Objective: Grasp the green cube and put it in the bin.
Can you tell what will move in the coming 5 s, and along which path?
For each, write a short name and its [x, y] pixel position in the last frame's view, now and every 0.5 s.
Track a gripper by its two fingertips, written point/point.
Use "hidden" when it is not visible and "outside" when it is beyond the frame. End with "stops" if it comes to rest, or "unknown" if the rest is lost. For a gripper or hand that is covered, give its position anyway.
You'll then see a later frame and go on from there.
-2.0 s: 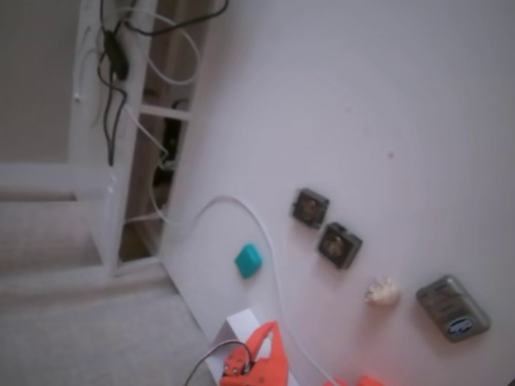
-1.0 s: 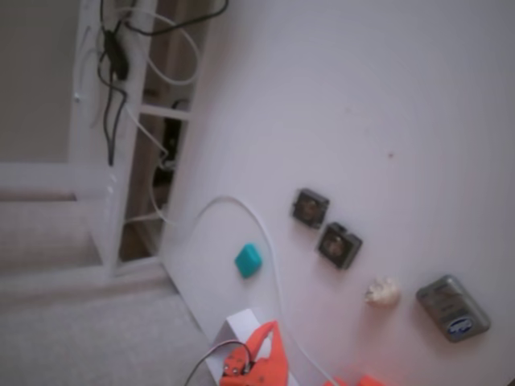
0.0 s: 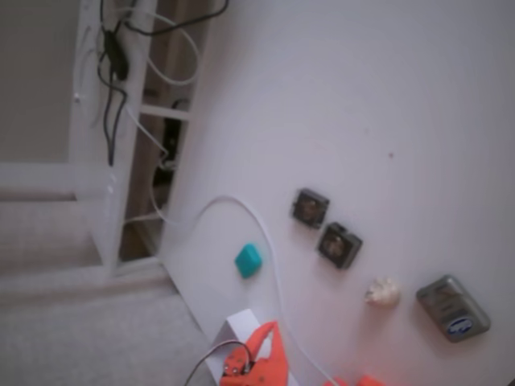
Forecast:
green cube: [249, 261] [249, 261] [249, 261] [249, 261] [249, 261] [249, 261] [250, 262] [253, 265] [245, 267] [205, 296] [182, 337]
orange robot gripper: [271, 323]/[276, 322] [170, 331]/[219, 321] [59, 352]/[148, 331] [137, 306]/[205, 306] [215, 261]/[261, 280] [235, 254]/[269, 272] [239, 256]/[269, 272] [243, 258]/[266, 269] [234, 261]/[257, 270] [194, 294]/[220, 295] [153, 343]/[187, 330]

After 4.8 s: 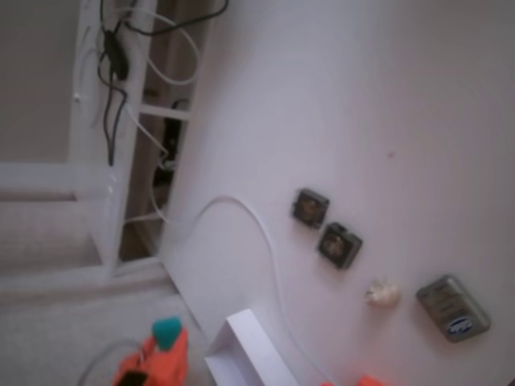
green cube: [167, 334] [205, 343] [244, 352] [244, 352] hidden hidden hidden hidden hidden hidden hidden
orange robot gripper: [155, 337]/[185, 330] [149, 351]/[190, 330] [143, 365]/[195, 330] [134, 311]/[175, 289] [190, 313]/[234, 311] [224, 310]/[262, 313] [261, 316]/[266, 314] stops

